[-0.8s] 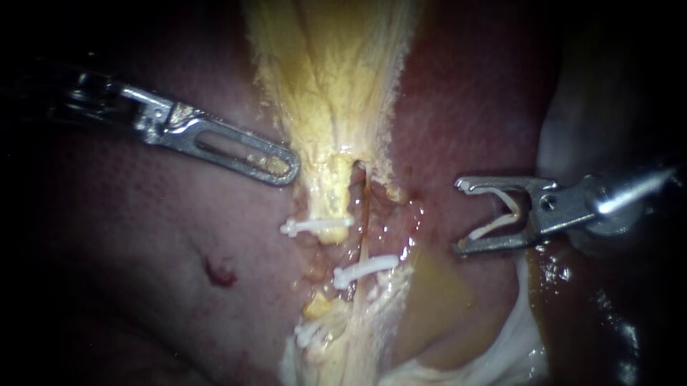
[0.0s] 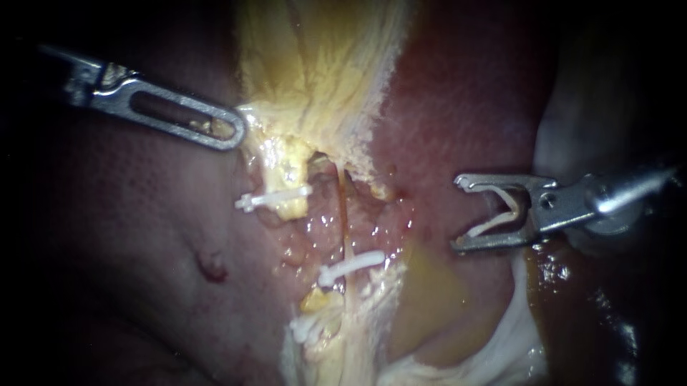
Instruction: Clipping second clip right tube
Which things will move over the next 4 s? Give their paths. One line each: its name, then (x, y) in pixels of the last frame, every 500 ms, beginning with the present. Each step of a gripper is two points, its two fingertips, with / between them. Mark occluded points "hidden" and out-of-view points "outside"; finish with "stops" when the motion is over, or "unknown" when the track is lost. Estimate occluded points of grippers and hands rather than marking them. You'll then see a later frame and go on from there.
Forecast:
white surgical clip: (493, 209) (454, 226) (418, 241) (394, 242) (372, 248) (357, 262) (354, 280) (355, 289) (356, 289)
white surgical clip: (351, 267) (351, 267) (351, 267) (352, 267) (353, 268) (353, 271) (352, 282) (356, 287) (359, 288)
right gripper: (455, 181)/(453, 247) (416, 201)/(414, 265) (379, 218)/(377, 280) (360, 222)/(354, 278) (339, 229)/(334, 284) (321, 242)/(323, 298) (313, 261)/(324, 317) (314, 277)/(324, 319) (316, 284)/(323, 314)

